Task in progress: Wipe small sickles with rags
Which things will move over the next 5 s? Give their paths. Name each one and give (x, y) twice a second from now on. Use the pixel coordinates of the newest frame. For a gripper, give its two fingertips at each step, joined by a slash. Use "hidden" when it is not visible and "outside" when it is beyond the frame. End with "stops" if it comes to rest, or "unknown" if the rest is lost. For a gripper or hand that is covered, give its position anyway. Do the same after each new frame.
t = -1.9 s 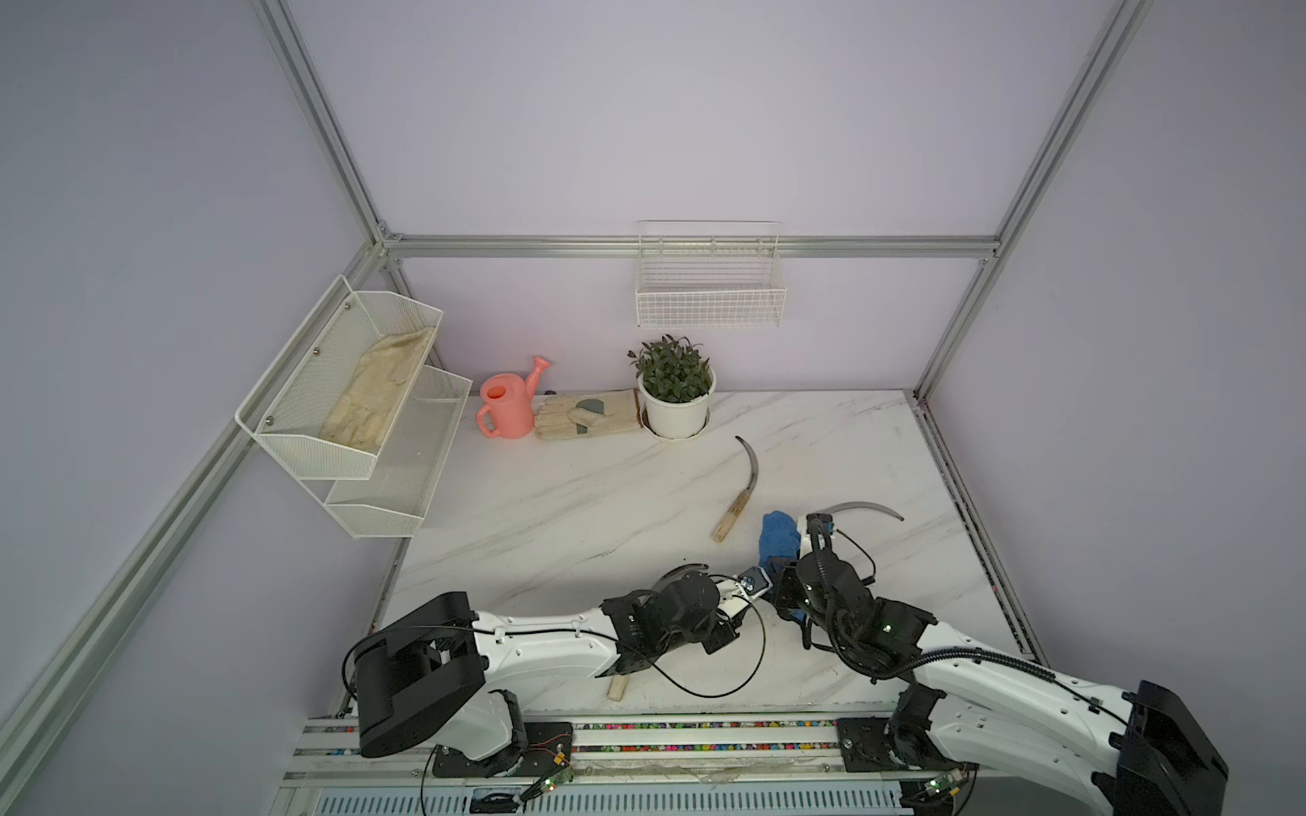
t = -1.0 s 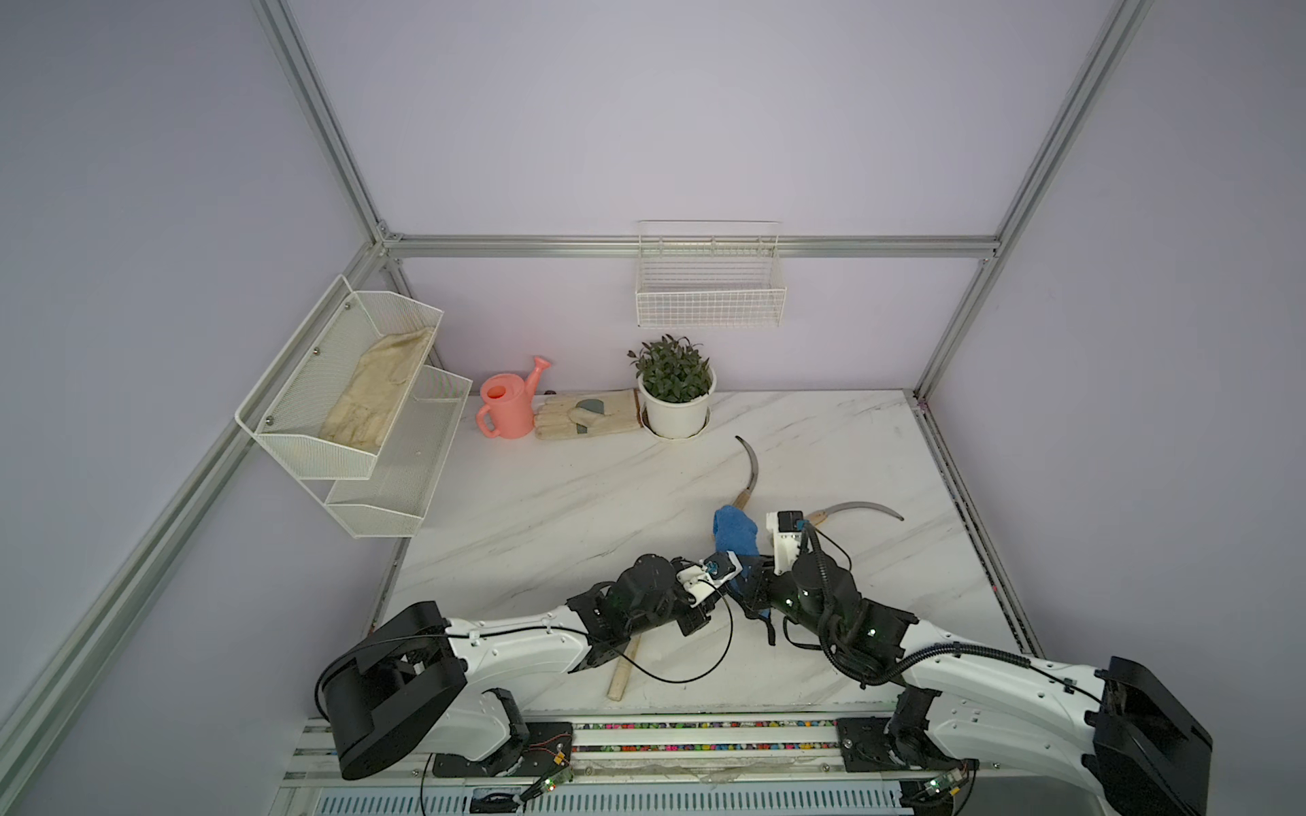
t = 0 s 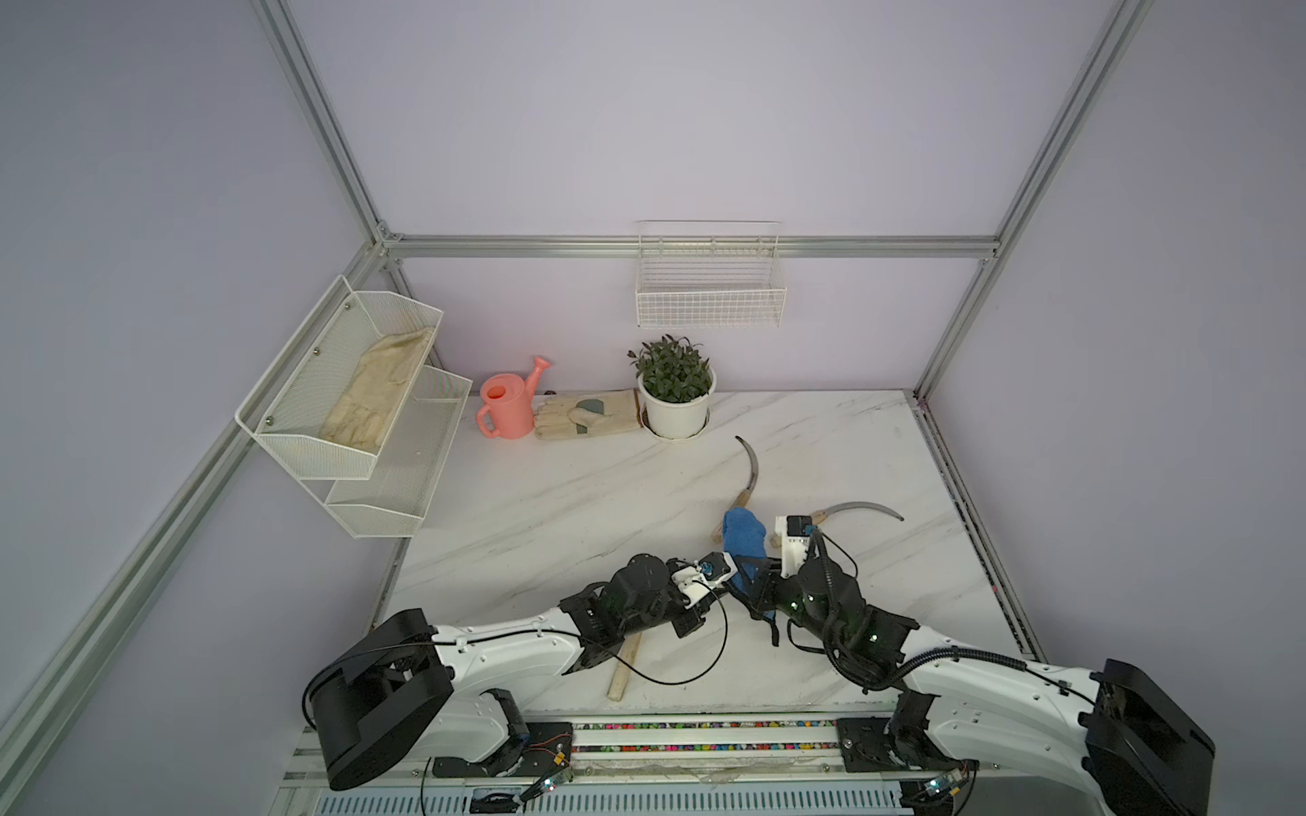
blue rag: (745, 559) (741, 563) (757, 561) (733, 563) (758, 561) (742, 560) (771, 559) (818, 559) (842, 579) (825, 571) (801, 557)
robot's right gripper: (735, 561)/(742, 560) (732, 566)/(739, 566) (749, 563)/(756, 563) (717, 569)/(724, 568) (756, 561)/(763, 562) (717, 570)/(724, 569) (759, 559)/(765, 560) (813, 550)/(819, 554) (840, 580)/(845, 586) (833, 579)/(838, 585) (792, 552)/(796, 556)

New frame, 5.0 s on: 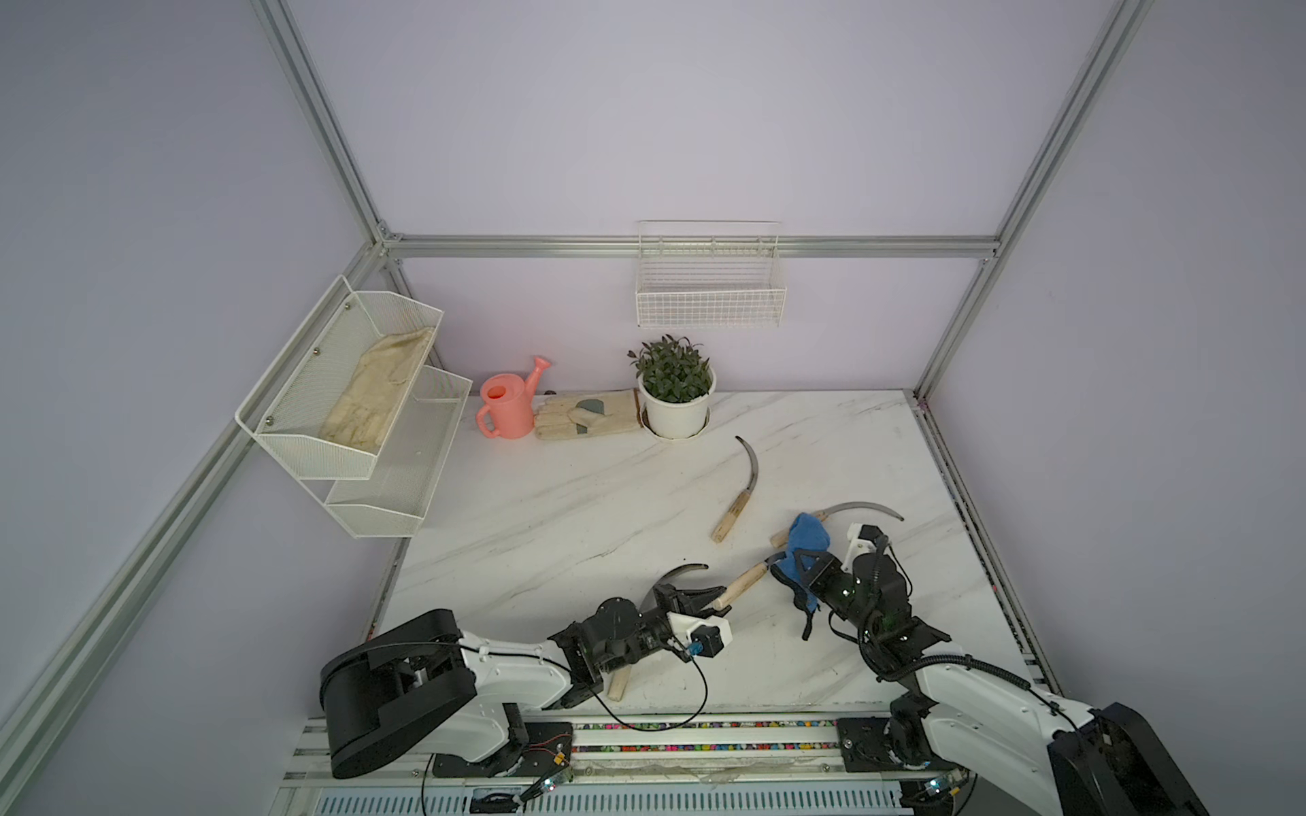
blue rag: (802, 557) (786, 553) (800, 557) (824, 575) (795, 553) (794, 558) (835, 576) (787, 558) (820, 570) (838, 583) (833, 582)
robot's right gripper: (796, 553)/(801, 557) (775, 549)/(780, 552) (796, 550)/(802, 554) (828, 579)/(834, 585) (776, 552)/(781, 554) (789, 553)/(795, 557) (829, 572)/(835, 578) (782, 553)/(788, 557) (811, 565)/(816, 571) (830, 579)/(835, 586) (826, 578)/(830, 585)

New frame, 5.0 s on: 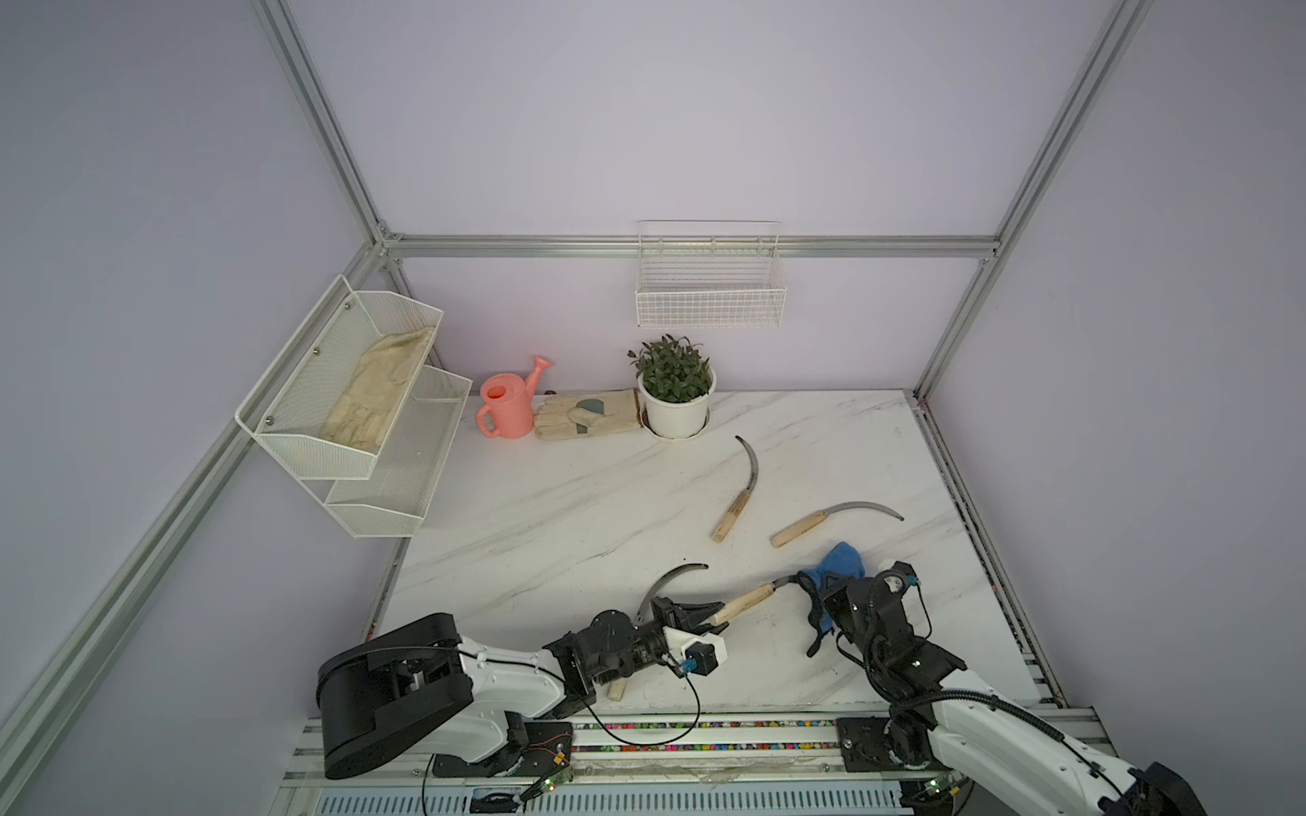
blue rag: (833, 581) (773, 557) (768, 565) (773, 577) (742, 580) (737, 548) (740, 520) (748, 517) (760, 512) (768, 489) (771, 465)
small sickle with yellow-labelled wooden handle: (771, 592) (754, 583) (743, 551) (733, 510) (741, 527) (749, 505) (761, 473) (771, 460) (781, 457) (769, 471) (740, 486)
robot's left gripper: (723, 607)/(725, 619) (721, 600)/(725, 612) (715, 580)/(720, 591) (679, 526)/(688, 534) (684, 542)/(692, 549) (698, 540)/(706, 547) (709, 533)/(716, 539) (723, 529)/(731, 535) (738, 530)/(745, 536) (742, 536)/(748, 543) (737, 557)/(744, 563)
robot's right gripper: (824, 577)/(829, 583) (761, 550)/(766, 554) (785, 553)/(791, 556) (767, 574)/(774, 575) (734, 574)/(742, 574) (725, 533)/(733, 534) (728, 512)/(737, 513) (732, 515)/(742, 515) (750, 514)/(759, 514) (761, 493)/(770, 494) (751, 469)/(760, 468)

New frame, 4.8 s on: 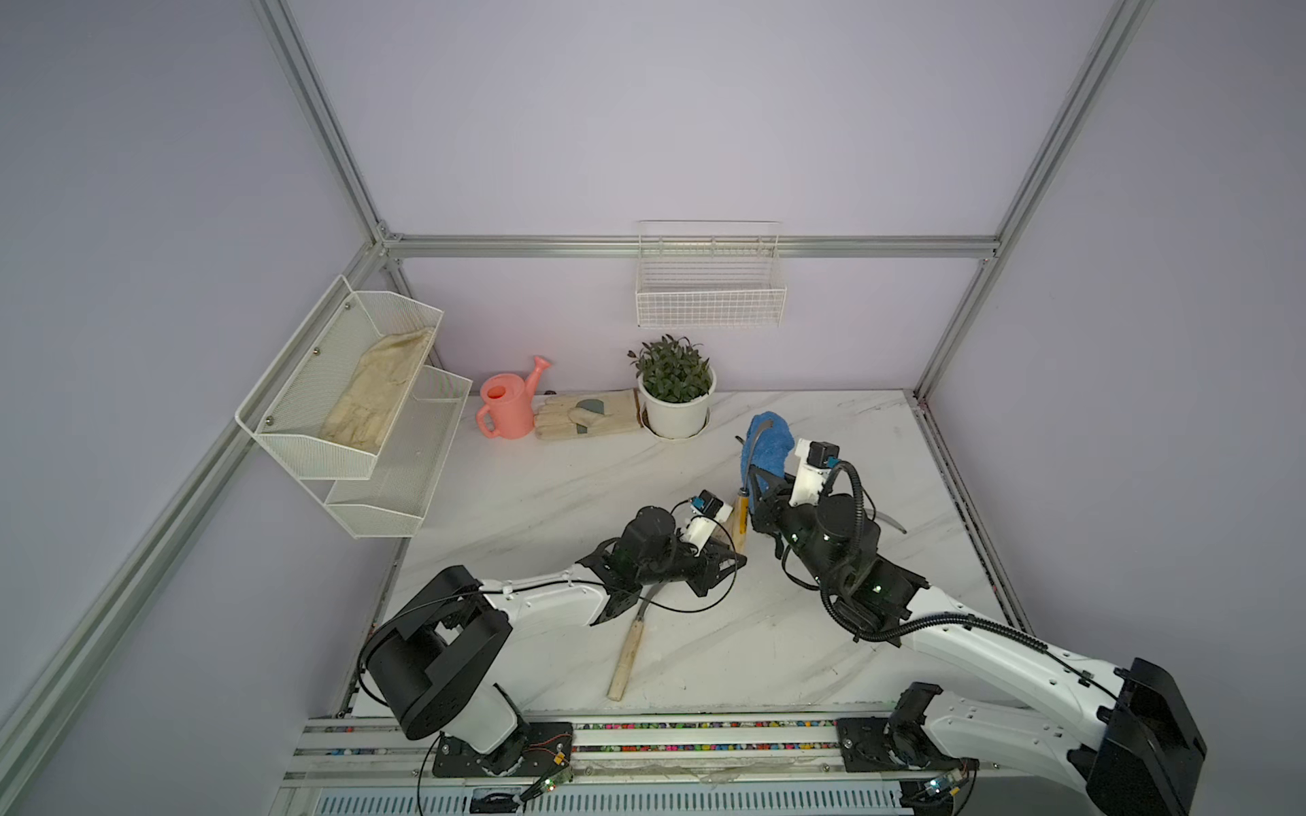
blue rag: (765, 461) (780, 471) (747, 512) (715, 553) (700, 574) (694, 583) (684, 579) (682, 575) (718, 559) (727, 553) (718, 561)
small sickle with yellow-labelled wooden handle: (745, 490) (733, 481) (714, 478) (695, 475) (688, 473) (687, 471) (684, 467) (682, 465) (688, 469) (716, 488) (720, 490)
robot's left gripper: (738, 556)/(745, 562) (720, 554)/(726, 560) (689, 537)/(696, 543) (689, 536)/(696, 542) (689, 535)/(696, 541) (693, 532)/(700, 539) (689, 531)/(696, 537) (688, 529)/(695, 535) (692, 534)/(698, 540) (702, 554)/(708, 561) (704, 556)/(710, 562)
robot's right gripper: (750, 468)/(759, 467) (768, 473)/(777, 474) (708, 542)/(715, 541) (687, 563)/(692, 561) (669, 577)/(674, 574) (686, 573)/(691, 569) (671, 573)/(677, 570) (667, 571)/(674, 567) (709, 556)/(715, 554) stops

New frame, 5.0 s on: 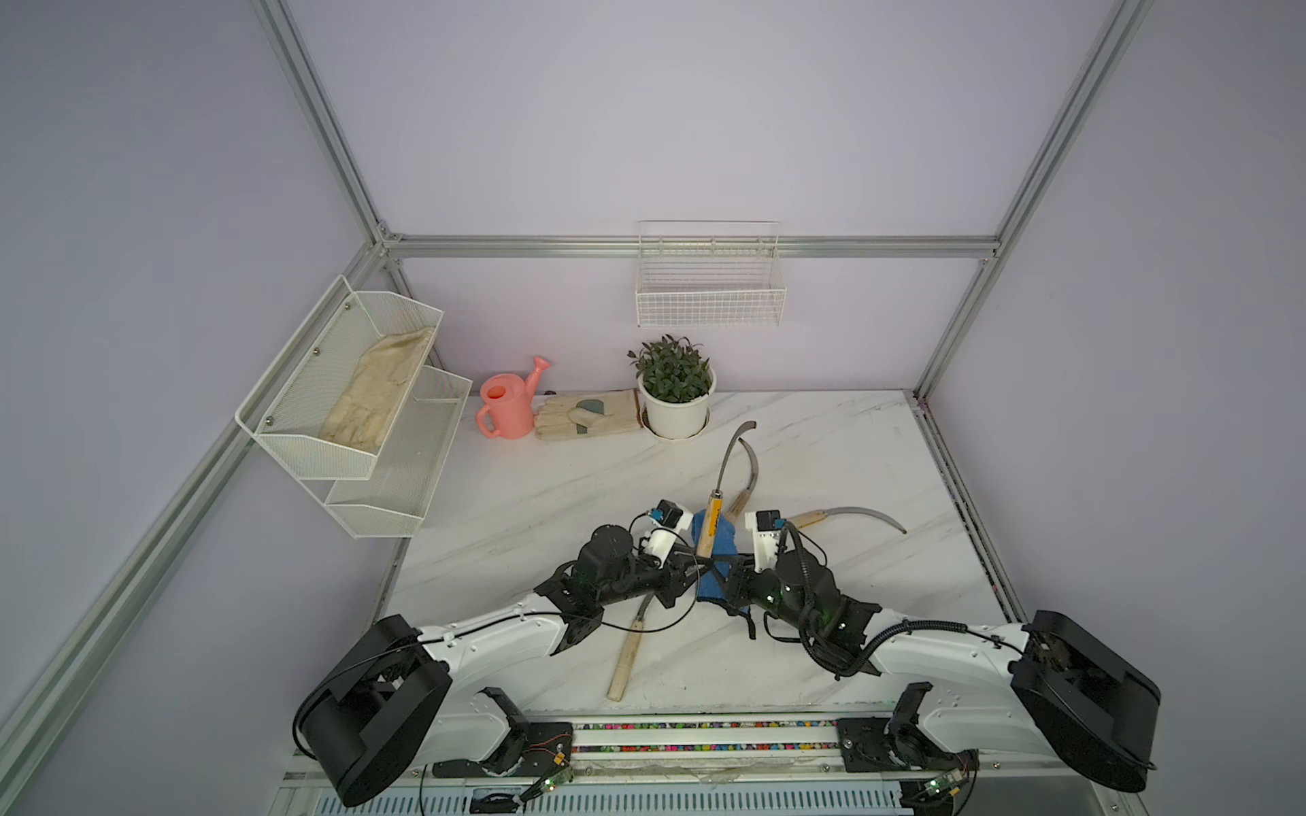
blue rag: (718, 561) (720, 537) (725, 497) (728, 496) (730, 506) (728, 535) (725, 530) (723, 500) (721, 498) (719, 504) (720, 514)
robot's left gripper: (704, 556)/(710, 562) (707, 545)/(714, 552) (707, 541)/(714, 547) (704, 545)/(711, 551) (703, 543)/(710, 549) (700, 547)/(708, 553) (698, 543)/(706, 549) stops
robot's right gripper: (708, 557)/(715, 556) (707, 543)/(713, 542) (715, 490)/(722, 489) (716, 536)/(722, 535) (719, 521)/(725, 520) (719, 514)/(726, 513) (708, 553)/(714, 552) (709, 509)/(716, 508) (714, 499)/(721, 497) (714, 538)/(722, 538) (710, 495)/(717, 494)

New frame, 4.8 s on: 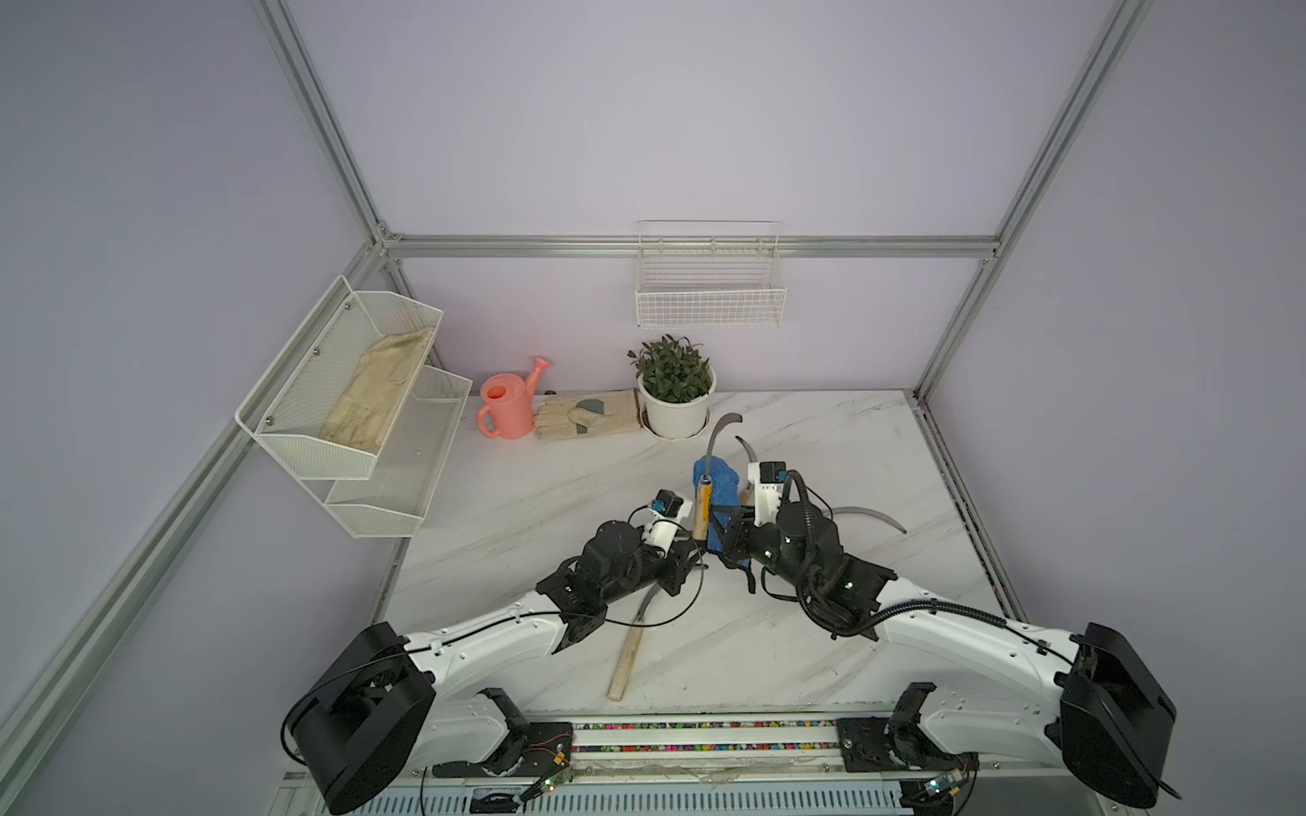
blue rag: (718, 508) (721, 523) (724, 539) (730, 506) (757, 500) (762, 503) (763, 477) (773, 449) stops
small sickle with yellow-labelled wooden handle: (708, 477) (710, 478) (712, 479) (714, 485) (730, 494) (744, 501) stops
robot's left gripper: (701, 539)/(708, 545) (702, 538)/(710, 544) (700, 541)/(708, 548) (701, 546)/(708, 552) (703, 554)/(710, 561) (721, 566)/(727, 573) stops
robot's right gripper: (707, 509)/(714, 508) (714, 491)/(722, 490) (710, 536)/(717, 535) (720, 501)/(726, 500) (757, 505)/(764, 505) (745, 506)/(751, 505) (751, 480)/(757, 479) (763, 451)/(768, 450) (758, 453)/(763, 451) (753, 473)/(757, 471) (781, 453)/(785, 451)

